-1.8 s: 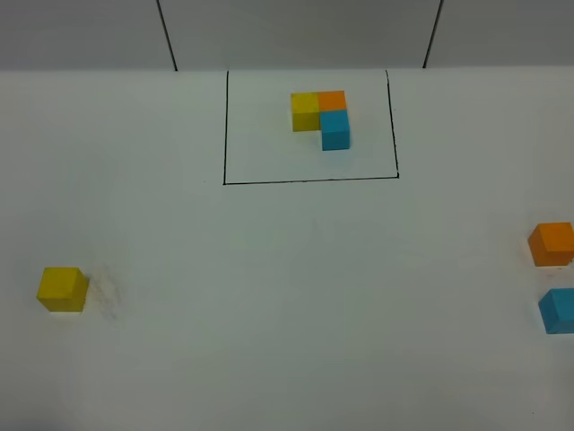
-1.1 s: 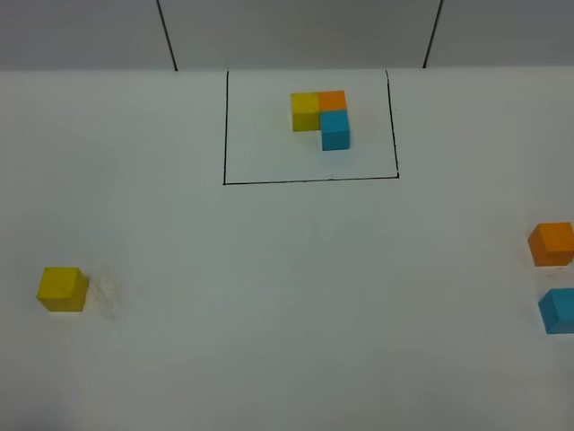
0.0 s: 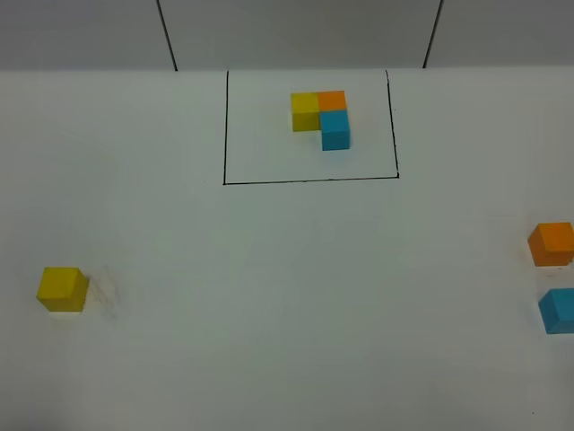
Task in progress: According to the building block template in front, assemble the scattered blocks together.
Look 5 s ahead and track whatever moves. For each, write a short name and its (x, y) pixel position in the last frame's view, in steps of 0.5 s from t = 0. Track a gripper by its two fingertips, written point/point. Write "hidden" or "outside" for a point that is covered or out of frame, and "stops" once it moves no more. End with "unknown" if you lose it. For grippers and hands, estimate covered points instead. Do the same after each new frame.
left gripper: outside outside outside outside outside outside (9, 289)/(0, 291) (39, 282)/(0, 284) (63, 283)/(14, 286) (87, 284)/(28, 288) (91, 288)/(36, 292)

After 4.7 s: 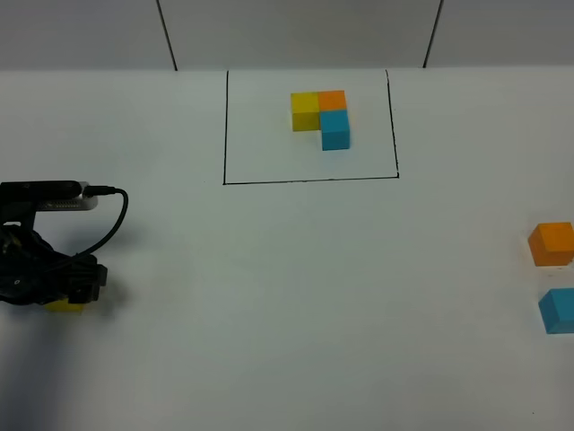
yellow block: (63, 289) (63, 289) (52, 273) (42, 256) (76, 264) (122, 254) (144, 235) (204, 233) (223, 242) (218, 245) (218, 243)
left gripper: (97, 285)/(34, 289) (86, 291)/(38, 294) (71, 278)/(28, 280) (60, 264)/(18, 260) (87, 281)/(64, 252) (128, 281)/(124, 235) (151, 259)/(145, 214) (209, 256)/(205, 213) (227, 263)/(225, 223) (222, 267)/(222, 225) (220, 264)/(222, 223)

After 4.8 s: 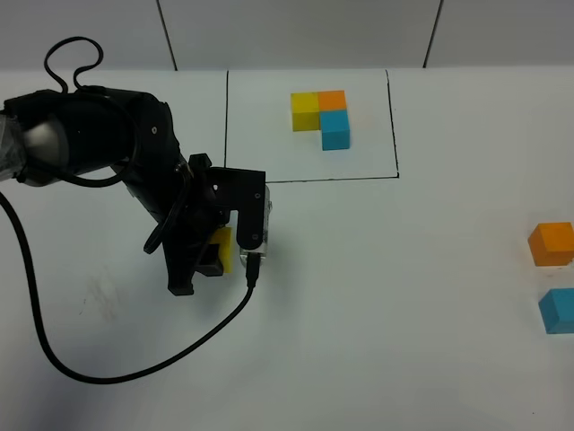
yellow block: (213, 250) (226, 234) (237, 245) (248, 256) (252, 263) stops
left gripper: (216, 270)/(218, 230) (226, 255)/(228, 215) (237, 265)/(239, 225) (248, 275)/(249, 236) (251, 281)/(251, 243) (252, 286)/(251, 247) (253, 287)/(251, 248) (254, 290)/(251, 242) (256, 289)/(251, 232) (255, 275)/(245, 218) (252, 257)/(236, 201)

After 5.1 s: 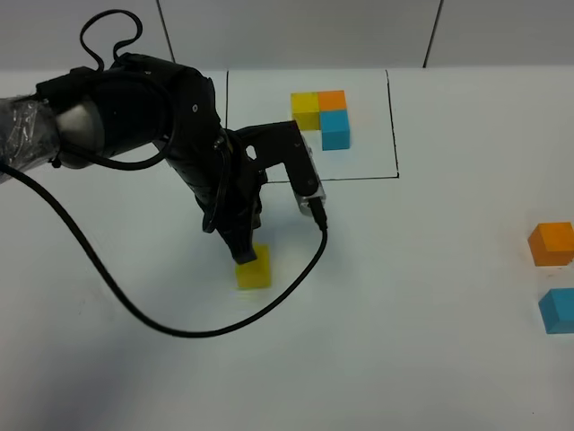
left gripper: (251, 254)/(235, 198) (280, 201)/(230, 181) (224, 165)/(172, 151) (131, 161)/(100, 148) (37, 158)/(29, 145) outside outside outside outside outside outside

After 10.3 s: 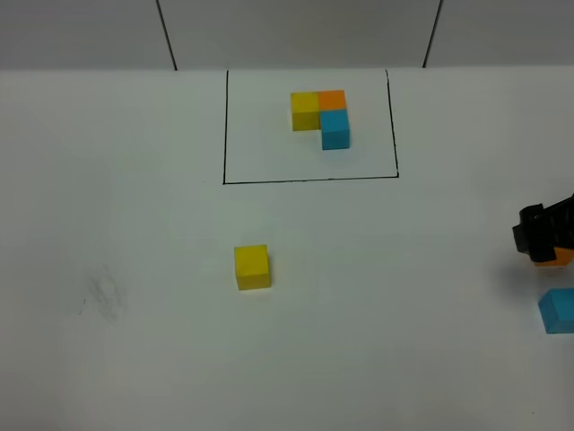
orange block: (552, 244) (552, 244) (552, 244) hidden hidden hidden (552, 186) (536, 209) (499, 215) (429, 197) (378, 195)
right gripper: (519, 242)/(572, 230) (511, 249)/(572, 239) (514, 251)/(572, 241) (519, 251)/(572, 242) (526, 251)/(572, 242) (534, 248)/(572, 240) (538, 213)/(571, 192) (523, 231)/(542, 193) (492, 241)/(497, 195) (426, 223)/(428, 175) (377, 221)/(376, 172)

